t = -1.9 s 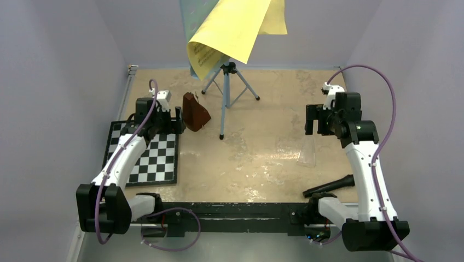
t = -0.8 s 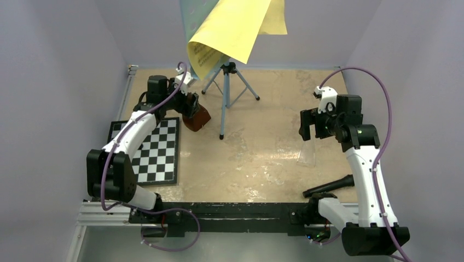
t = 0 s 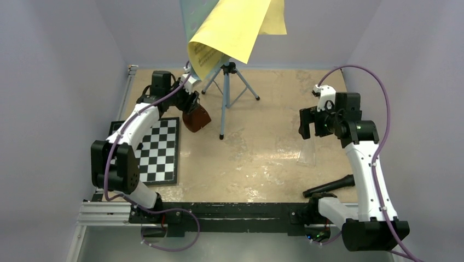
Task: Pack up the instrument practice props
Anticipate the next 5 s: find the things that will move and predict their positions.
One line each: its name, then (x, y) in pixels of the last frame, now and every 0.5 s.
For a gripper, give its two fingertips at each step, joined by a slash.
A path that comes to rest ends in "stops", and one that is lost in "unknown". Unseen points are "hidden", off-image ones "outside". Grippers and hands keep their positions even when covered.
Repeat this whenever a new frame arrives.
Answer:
brown wooden metronome: (195, 115) (198, 148) (209, 159) (223, 152) stops
robot's left gripper: (190, 98)/(198, 106) (194, 127)/(198, 137) (209, 146)/(205, 159) (226, 138)/(217, 149) (229, 136)/(214, 155) (225, 135)/(215, 156) (227, 135)/(220, 149) stops
robot's right gripper: (300, 130)/(322, 124) (297, 130)/(317, 122) (292, 135)/(310, 125) (287, 146)/(301, 132) (282, 144)/(294, 130) (267, 151)/(272, 132) (252, 152)/(253, 133) (231, 155)/(233, 140) (226, 154)/(228, 140) (228, 155)/(229, 141) (229, 149)/(230, 136)

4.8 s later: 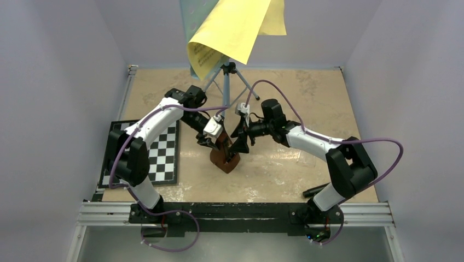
robot's left gripper: (228, 137)/(220, 150) (227, 137)/(220, 149) (227, 137)/(220, 149) (227, 137)/(220, 149) (228, 136)/(221, 149) (227, 136)/(219, 155) (222, 133)/(218, 154) (217, 130)/(219, 152) (210, 134)/(214, 156) stops
robot's right gripper: (229, 150)/(231, 136) (229, 148)/(231, 137) (230, 147)/(232, 137) (230, 145)/(232, 135) (237, 139)/(241, 129) (255, 137)/(267, 127) (288, 144)/(306, 144) (299, 143)/(318, 144) (301, 141)/(317, 142) (299, 149)/(315, 149) (298, 151)/(315, 151)

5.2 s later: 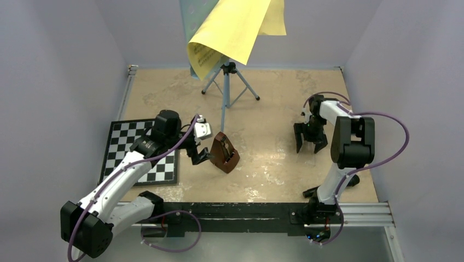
robot's left gripper: (209, 135)/(214, 156) (206, 126)/(214, 147) (205, 123)/(213, 143) (206, 115)/(215, 136) (206, 115)/(215, 136) (208, 115)/(217, 135) (208, 107)/(218, 127) (207, 107)/(217, 127) (230, 105)/(232, 132) (239, 124)/(234, 151) (209, 116)/(206, 147)
robot's right gripper: (298, 152)/(315, 153) (297, 153)/(313, 154) (296, 154)/(309, 155) (293, 152)/(313, 154) (295, 150)/(312, 152) (293, 145)/(313, 148) (294, 153)/(313, 153) (294, 154)/(313, 153) (296, 134)/(316, 132) (301, 143)/(323, 144) (309, 125)/(327, 117)

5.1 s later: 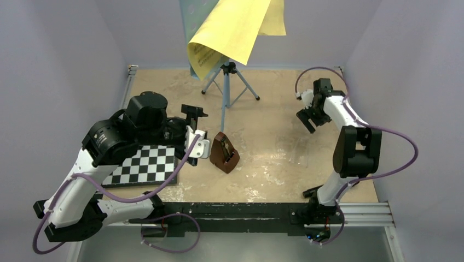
robot's left gripper: (208, 116)/(204, 147) (206, 111)/(204, 141) (197, 107)/(198, 137) (197, 107)/(199, 136) (195, 105)/(197, 134) (192, 104)/(195, 133) (191, 106)/(194, 135) (197, 107)/(199, 137) (200, 113)/(202, 140) (248, 122)/(245, 151) (283, 138)/(286, 161)
robot's right gripper: (312, 132)/(328, 121) (306, 136)/(313, 119) (298, 140)/(304, 122) (320, 146)/(328, 129) (312, 141)/(316, 123) (309, 144)/(310, 126) (289, 147)/(296, 130) (292, 160)/(312, 160) (286, 155)/(305, 158) (299, 132)/(319, 136) (317, 152)/(337, 146)

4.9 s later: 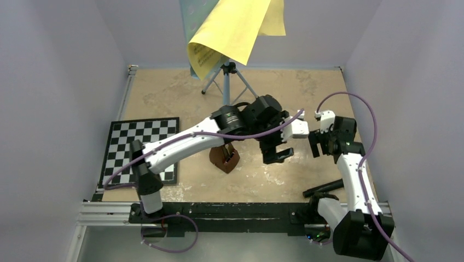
clear plastic metronome cover: (301, 152) (301, 152) (301, 152) (301, 152) (301, 152) (300, 150) (298, 136) (295, 110) (297, 99) (299, 97) (301, 98)
robot's left gripper: (281, 137)/(283, 162) (285, 146)/(297, 163) (285, 154)/(298, 166) (288, 149)/(304, 160) (286, 149)/(301, 162) (282, 153)/(293, 166) (281, 134)/(289, 151) (280, 109)/(281, 127) (285, 97)/(285, 114) (286, 94)/(286, 111) (289, 95)/(289, 112)
robot's right gripper: (315, 149)/(336, 143) (313, 162)/(330, 154) (322, 146)/(337, 142) (318, 147)/(334, 145) (319, 144)/(335, 142) (318, 144)/(335, 143) (321, 122)/(339, 125) (313, 106)/(324, 119) (308, 102)/(318, 117) (307, 94)/(312, 111) (304, 95)/(307, 107)

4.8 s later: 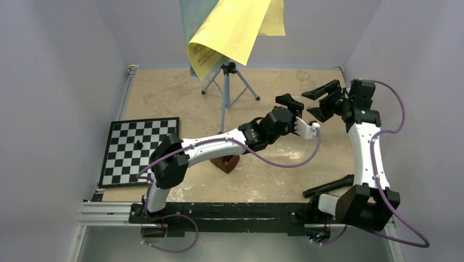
clear plastic metronome cover: (301, 98) (302, 98) (300, 99) (303, 109) (283, 129) (267, 139) (263, 136) (262, 136) (261, 135) (260, 135) (250, 136)
robot's left gripper: (289, 95)/(288, 112) (289, 95)/(289, 112) (289, 104)/(288, 126) (243, 127)/(241, 155) (217, 152)/(210, 176) (213, 126)/(205, 149) (225, 126)/(213, 144) (228, 138)/(218, 150) (227, 138)/(217, 151) (226, 139)/(218, 151) (228, 140)/(223, 153)
robot's right gripper: (304, 94)/(308, 109) (303, 94)/(306, 105) (305, 95)/(310, 104) (301, 102)/(310, 101) (278, 140)/(285, 129) (259, 139)/(264, 127) (259, 136)/(264, 125) (258, 137)/(264, 125) (259, 137)/(264, 125) (257, 137)/(262, 125) (246, 139)/(249, 126)

